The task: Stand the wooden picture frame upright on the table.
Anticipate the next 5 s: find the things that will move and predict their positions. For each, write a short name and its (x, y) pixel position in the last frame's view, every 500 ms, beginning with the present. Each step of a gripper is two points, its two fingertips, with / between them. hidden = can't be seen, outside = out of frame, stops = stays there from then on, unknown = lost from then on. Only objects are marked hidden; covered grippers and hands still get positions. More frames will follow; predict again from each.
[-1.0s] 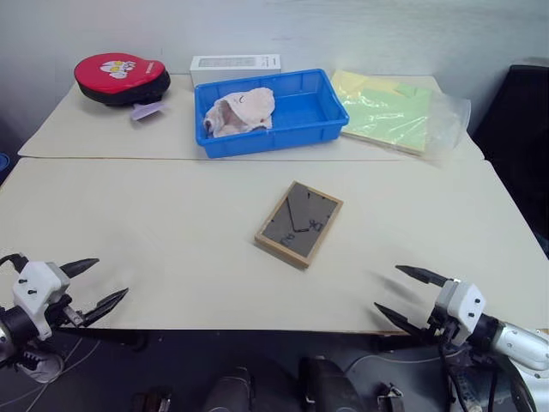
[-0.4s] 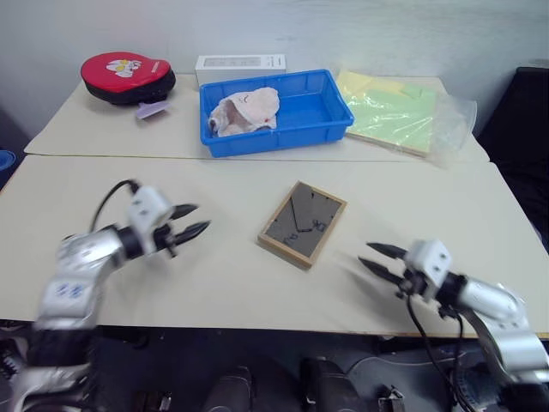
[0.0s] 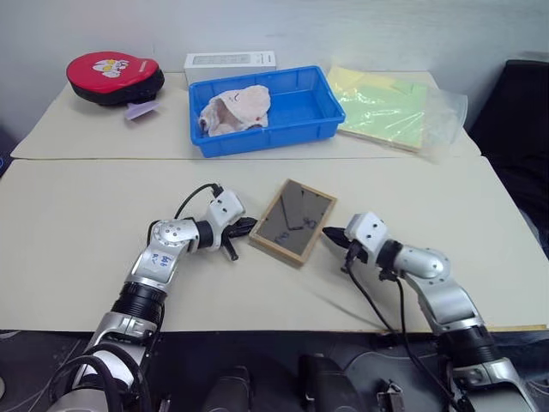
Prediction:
wooden picture frame: (293, 221) (285, 229) (283, 230) (281, 227) (280, 221) (284, 207) (281, 218) (279, 229) (277, 234) (286, 237) (299, 220)
left gripper: (256, 221)/(257, 222) (255, 245)/(256, 248) (236, 251)/(232, 251) (264, 246)/(258, 249) (276, 244)/(272, 246) (274, 242)/(269, 240) (271, 247)/(266, 248) (268, 253)/(263, 255) (266, 252)/(262, 257) (272, 252)/(267, 256) (257, 238)/(253, 257)
right gripper: (323, 228)/(323, 230) (315, 232)/(316, 234) (317, 245)/(317, 246) (311, 244)/(311, 246) (306, 236)/(304, 242) (296, 195)/(286, 227) (314, 198)/(304, 237) (332, 202)/(322, 246) (331, 216)/(326, 252) (314, 234)/(311, 224) (317, 227)/(313, 214)

